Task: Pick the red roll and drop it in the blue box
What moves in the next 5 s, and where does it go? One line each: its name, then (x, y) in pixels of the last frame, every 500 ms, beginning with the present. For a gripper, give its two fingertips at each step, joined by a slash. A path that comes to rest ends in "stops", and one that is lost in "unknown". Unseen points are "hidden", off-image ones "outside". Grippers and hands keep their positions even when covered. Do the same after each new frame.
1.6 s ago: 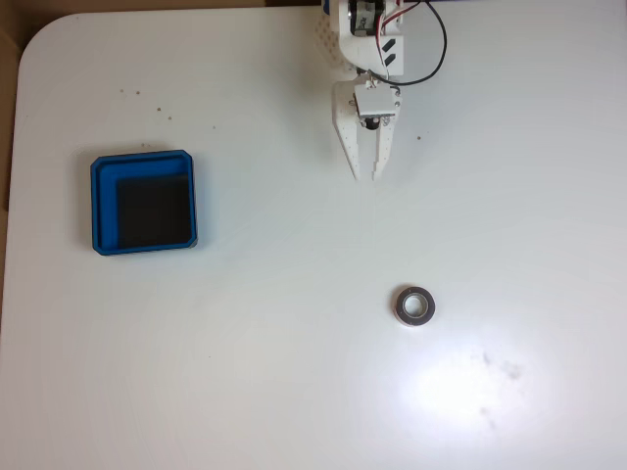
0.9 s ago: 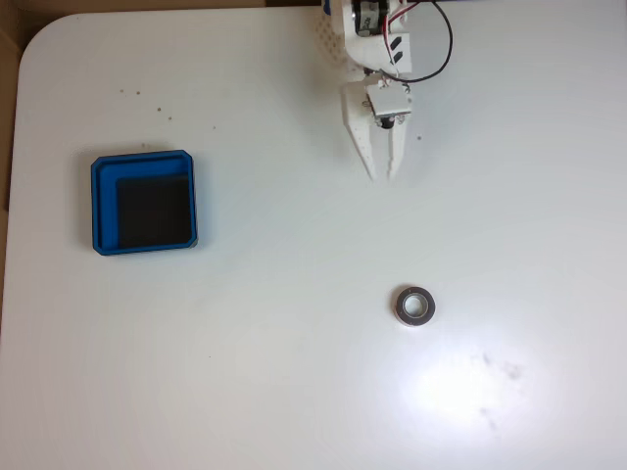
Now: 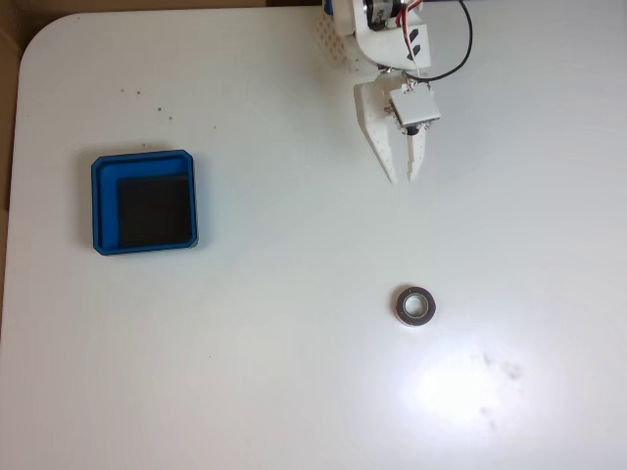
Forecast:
gripper: (403, 185)/(405, 185) (427, 269)/(429, 269) (423, 299)/(426, 299) (426, 326)/(429, 326) (424, 328)/(444, 333) (420, 327)/(441, 333) (399, 320)/(419, 327) (394, 312)/(413, 320) (393, 310)/(411, 317) (393, 310)/(411, 318) (393, 309)/(394, 309)

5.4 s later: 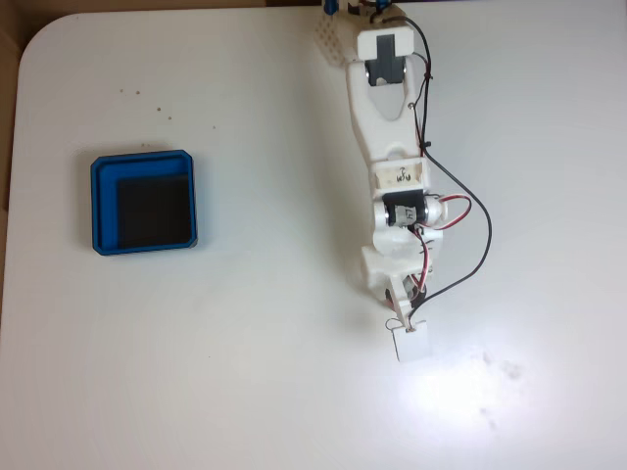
red roll with black top: (407, 293) (353, 254) (234, 218) (175, 180) (142, 194) (130, 198) (136, 204) stops
gripper: (391, 304)/(392, 304) (336, 267)/(336, 268) (216, 225)/(216, 226) (153, 178)/(153, 179) (134, 192)/(134, 192) (112, 188)/(112, 189) (112, 187)/(111, 194) (121, 163)/(120, 179) (158, 127)/(159, 140) (208, 120)/(213, 131) (236, 139)/(245, 147)

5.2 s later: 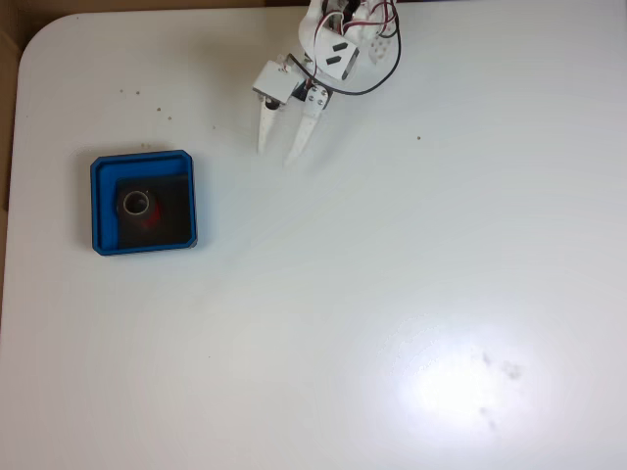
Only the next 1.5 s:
gripper: (259, 155)/(270, 161) (340, 182)/(356, 183) (369, 183)/(387, 182) (369, 180)/(369, 180)

